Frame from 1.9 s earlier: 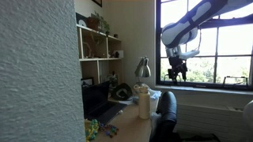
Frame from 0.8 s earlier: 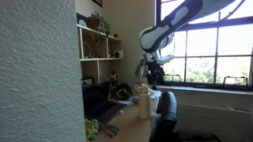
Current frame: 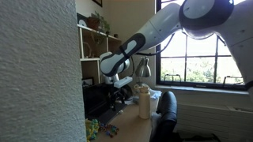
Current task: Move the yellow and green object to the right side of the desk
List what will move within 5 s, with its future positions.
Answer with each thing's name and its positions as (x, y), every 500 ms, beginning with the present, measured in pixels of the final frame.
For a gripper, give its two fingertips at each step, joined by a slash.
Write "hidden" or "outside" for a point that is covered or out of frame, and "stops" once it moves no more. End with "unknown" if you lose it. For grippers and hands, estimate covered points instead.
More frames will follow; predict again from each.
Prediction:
yellow and green toy: (90, 129) (90, 129) (90, 129) (90, 130) (90, 131) (89, 132) (87, 126) (85, 115) (86, 108) (96, 103) (117, 100)
gripper: (123, 103)/(115, 110) (111, 111)/(101, 117) (102, 117)/(90, 124) (99, 126)/(86, 133) (97, 130)/(90, 134) (95, 131)/(92, 132) (92, 122)/(90, 123) (89, 106)/(87, 106) (86, 97)/(84, 97) (97, 93)/(95, 93) (117, 89)/(115, 89)

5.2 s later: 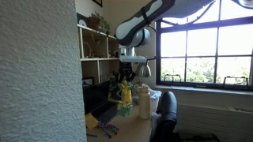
yellow and green toy: (125, 99) (138, 94) (151, 90) (157, 86) (159, 82) (160, 78) (159, 80) (153, 86) (148, 87) (142, 90) (134, 105)
silver desk lamp: (143, 72) (143, 72) (143, 72) (143, 72) (143, 72) (143, 72) (143, 72) (140, 72) (138, 72) (136, 71) (136, 71)
gripper: (126, 88)/(124, 88) (146, 86)/(144, 86) (157, 82)/(155, 82) (163, 77)/(160, 76) (167, 72)/(165, 72) (163, 71)/(162, 71) (160, 74)/(159, 74) (155, 79)/(153, 79) (152, 80)/(150, 80) (148, 82)/(145, 81) (151, 82)/(143, 79)

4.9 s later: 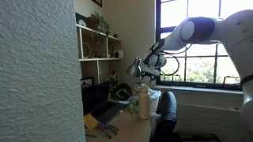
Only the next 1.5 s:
gripper: (150, 82)/(143, 80) (153, 80)/(144, 77) (157, 75)/(147, 75) (150, 71)/(138, 72)

